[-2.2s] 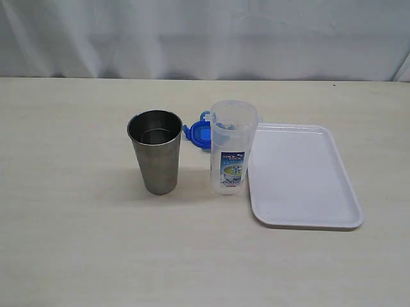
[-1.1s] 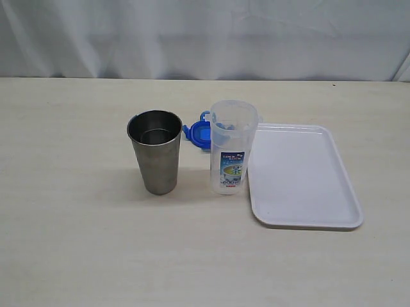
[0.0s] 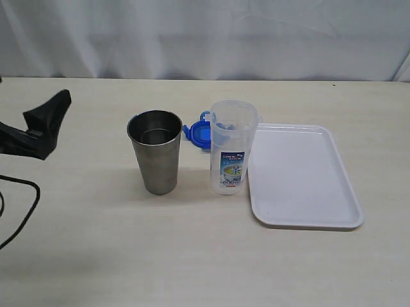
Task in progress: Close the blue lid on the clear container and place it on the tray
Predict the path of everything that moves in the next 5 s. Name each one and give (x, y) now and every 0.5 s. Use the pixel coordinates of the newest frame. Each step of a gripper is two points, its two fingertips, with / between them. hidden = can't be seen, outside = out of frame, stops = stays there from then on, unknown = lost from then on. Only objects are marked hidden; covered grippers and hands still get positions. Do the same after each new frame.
steel cup: (156, 151) (156, 151) (156, 151) (156, 151) (157, 151) (158, 150) (158, 149) (157, 148) (156, 131) (174, 96) (194, 72)
robot's left gripper: outside/(65, 93) (80, 126)/(124, 155) (122, 138)/(153, 170) (145, 128)/(173, 161) (151, 122)/(180, 156) (153, 127)/(181, 159) (160, 123)/(187, 156) (163, 126)/(184, 151) (162, 122)/(184, 147) (177, 71)/(201, 98) (203, 40)/(228, 71)

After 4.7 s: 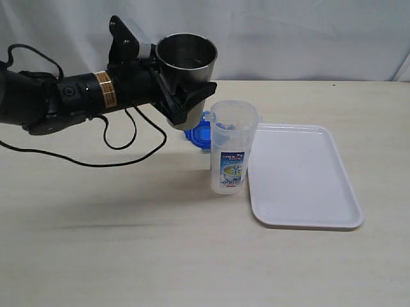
steel cup: (186, 80) (200, 67) (202, 66) (205, 67) (206, 67) (205, 68) (205, 68) (203, 67) stops
robot's left gripper: (191, 58)/(215, 87) (203, 43)/(228, 75) (207, 48)/(228, 86) (211, 47)/(226, 91) (213, 45)/(224, 92) (214, 45)/(223, 92) (211, 47)/(219, 94) (211, 47)/(219, 94) (210, 44)/(216, 91) stops

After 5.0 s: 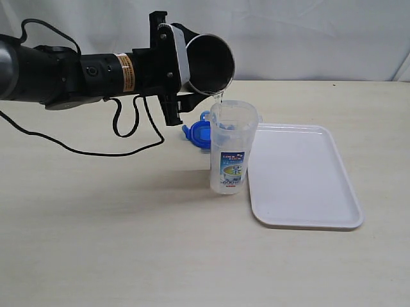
steel cup: (202, 65) (202, 65) (202, 66) (202, 66) (201, 64) (170, 67) (127, 72) (90, 76) stops
robot's left gripper: (208, 41)/(214, 89) (209, 41)/(214, 89) (209, 41)/(213, 89) (210, 41)/(213, 89) (207, 42)/(216, 89) (197, 44)/(222, 76) (141, 41)/(171, 57) (81, 59)/(111, 66) (82, 56)/(111, 64) (88, 59)/(116, 68) (91, 60)/(118, 67)

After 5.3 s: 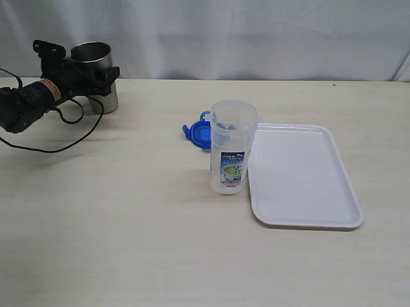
robot's left gripper: (92, 61)/(119, 69) (94, 61)/(120, 71) (92, 52)/(125, 65) (92, 56)/(123, 71) (92, 60)/(121, 75) (87, 76)/(115, 90) (68, 96)/(93, 111) (23, 55)/(54, 70) outside outside outside

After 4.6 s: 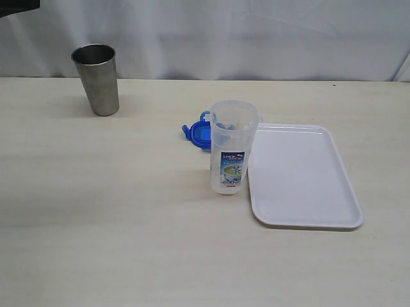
robot's left gripper: outside outside outside outside outside outside (98, 108)/(98, 108) (177, 133)/(192, 133) (179, 129)/(193, 126) (185, 129)/(199, 126) (191, 129)/(193, 129)

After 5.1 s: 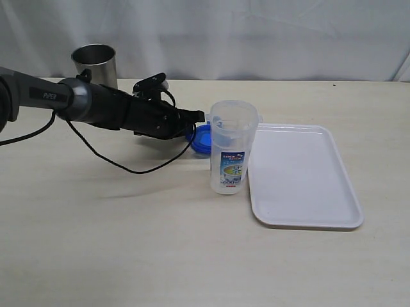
blue lid: (208, 139) (198, 115) (189, 88) (215, 77) (235, 66) (232, 57) (229, 49) (184, 41) hidden hidden hidden
robot's left gripper: (191, 129)/(193, 129) (188, 109)/(189, 108) (183, 60)/(184, 60) (212, 45)/(214, 47) (236, 42)/(237, 44) (235, 26)/(236, 28) (234, 19)/(235, 21) (198, 42)/(197, 44) (191, 6)/(191, 9) (224, 33)/(224, 35) (232, 56)/(232, 58)

